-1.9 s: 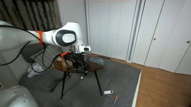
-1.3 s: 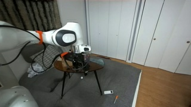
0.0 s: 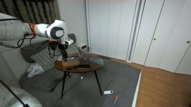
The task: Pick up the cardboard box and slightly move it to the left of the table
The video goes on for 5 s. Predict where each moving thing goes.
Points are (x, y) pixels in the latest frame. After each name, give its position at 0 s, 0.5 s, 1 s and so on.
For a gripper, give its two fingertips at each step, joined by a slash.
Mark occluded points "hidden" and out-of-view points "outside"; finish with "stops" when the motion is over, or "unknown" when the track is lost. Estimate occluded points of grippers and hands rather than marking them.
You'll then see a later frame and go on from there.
gripper: (66, 61)/(64, 57) (66, 61)/(64, 57) (66, 61)/(65, 57) (66, 59)/(65, 56) (68, 60)/(67, 56) (70, 60)/(69, 57) (71, 61)/(70, 59) (71, 61)/(71, 60) stops

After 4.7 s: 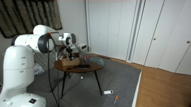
open cardboard box: (71, 59) (71, 59) (70, 60) (69, 60) (69, 60) (69, 59) (69, 57) (69, 56) (70, 55) (71, 56) (73, 57)
gripper: (71, 60)/(71, 60) (70, 60)/(70, 60) (70, 61)/(70, 60) (69, 61)/(69, 61) (70, 60)/(70, 60) (70, 58)/(70, 57) (70, 55)/(70, 55) (69, 54)/(69, 54) (70, 54)/(70, 54) (69, 56)/(69, 56) (70, 57)/(70, 57)

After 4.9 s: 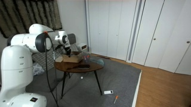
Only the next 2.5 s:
gripper: (70, 57)/(70, 57) (70, 58)/(70, 58) (70, 58)/(70, 58) (69, 56)/(70, 54) (63, 52)/(63, 49) (60, 51)/(57, 49)

